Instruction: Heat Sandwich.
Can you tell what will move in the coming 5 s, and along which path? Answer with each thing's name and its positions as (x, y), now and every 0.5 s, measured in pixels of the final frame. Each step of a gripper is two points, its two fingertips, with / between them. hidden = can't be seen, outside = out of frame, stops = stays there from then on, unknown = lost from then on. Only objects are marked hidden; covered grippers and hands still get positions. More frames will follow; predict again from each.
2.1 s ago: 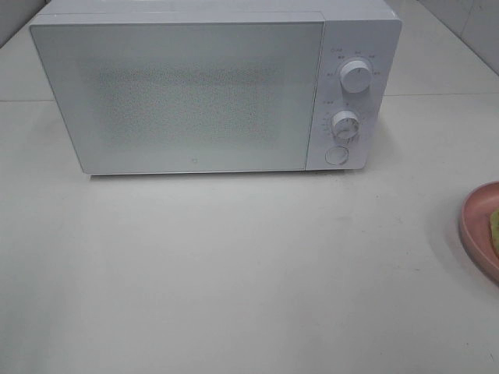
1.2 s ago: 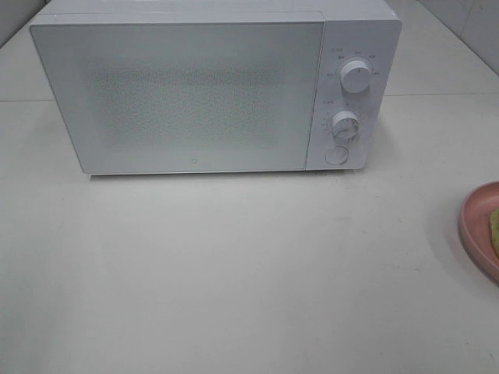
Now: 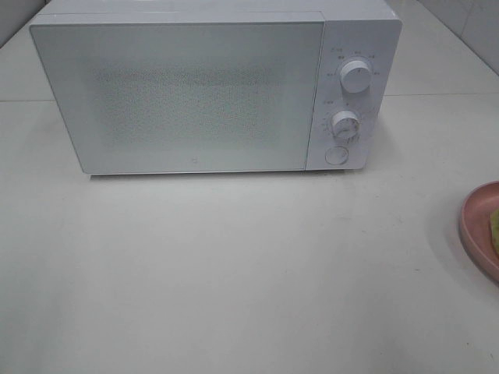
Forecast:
black robot gripper: outside outside (472, 100)/(482, 86) (442, 114)/(444, 81) (391, 158)/(401, 118) (354, 196)/(367, 159) (343, 208)/(356, 171) (358, 192)/(361, 158) (382, 205)/(386, 146) (382, 193)/(380, 181) (377, 197)/(375, 185)

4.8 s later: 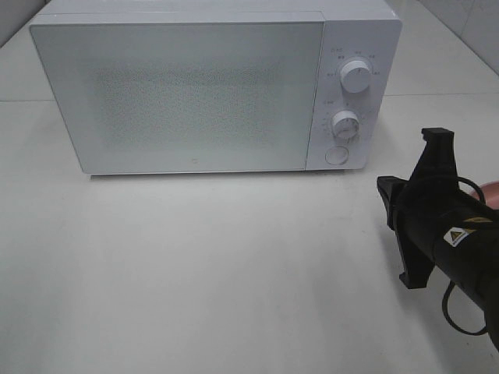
white microwave door: (186, 98) (186, 98) (186, 98) (186, 98) (186, 98) (179, 108) (163, 131) (147, 154) (122, 171) (111, 178) (111, 178)
black robot gripper: (382, 193)/(380, 181) (370, 203)/(367, 192) (357, 184)/(356, 173) (338, 172)/(336, 163) (328, 163)/(327, 155) (331, 161)/(330, 153) (331, 161)/(330, 153) (331, 161)/(331, 153) (331, 161)/(331, 153) (335, 160)/(334, 152) (341, 158)/(340, 150)

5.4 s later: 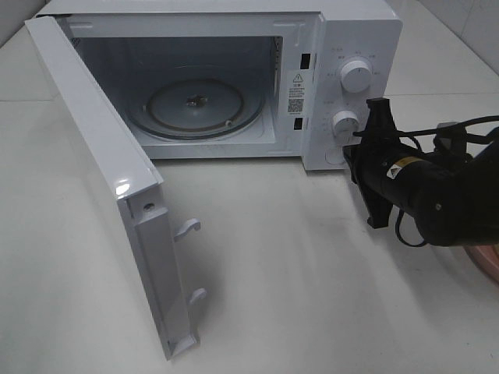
black robot gripper: (346, 157)/(345, 149) (363, 179)/(362, 171) (366, 199)/(363, 192) (352, 206)/(350, 197) (374, 213)/(369, 204) (457, 212)/(472, 206) (470, 210)/(497, 201) (463, 223)/(497, 214) (451, 237)/(497, 228) (438, 251)/(497, 241) (446, 258)/(490, 248)

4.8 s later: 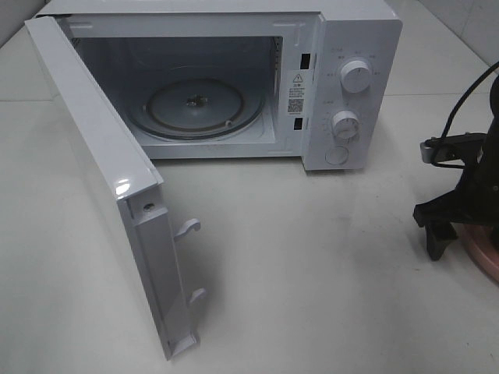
pink plate with sandwich: (496, 232) (497, 232) (497, 232) hidden hidden (497, 214) (497, 215) (496, 217) (484, 224) (462, 226) (420, 212)
black robot gripper: (434, 259)/(497, 248) (465, 256)/(479, 248) (467, 256)/(478, 249) (474, 250)/(485, 243) (482, 244)/(492, 237) (484, 241)/(493, 234) (481, 249)/(489, 241) (477, 263)/(483, 252) (462, 268)/(467, 256) (444, 269)/(450, 255) (424, 256)/(429, 242)

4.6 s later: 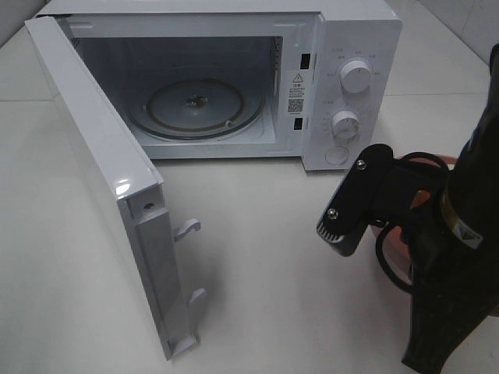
pink plate with sandwich: (456, 226) (411, 209) (365, 191) (325, 178) (307, 180) (292, 180) (276, 171) (251, 163) (227, 150) (208, 138) (195, 129)
black robot gripper: (441, 269)/(446, 255) (420, 253)/(425, 239) (399, 237)/(403, 223) (380, 223)/(384, 209) (369, 218)/(373, 204) (361, 211)/(365, 197) (343, 203)/(347, 189) (311, 196)/(314, 183) (279, 182)/(283, 170) (254, 168)/(257, 157) (234, 157)/(238, 146)

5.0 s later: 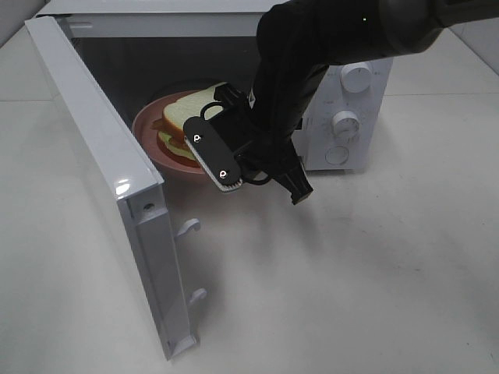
pink plate with sandwich: (196, 129) (191, 120) (186, 110) (188, 105) (195, 106) stops
black robot gripper: (235, 157)/(239, 146) (226, 147)/(229, 137) (217, 137)/(220, 127) (214, 132)/(217, 122) (216, 132)/(219, 122) (216, 145)/(219, 116) (219, 147)/(223, 110) (229, 152)/(233, 112) (242, 159)/(246, 116) (265, 163)/(270, 118) (293, 179)/(299, 131)

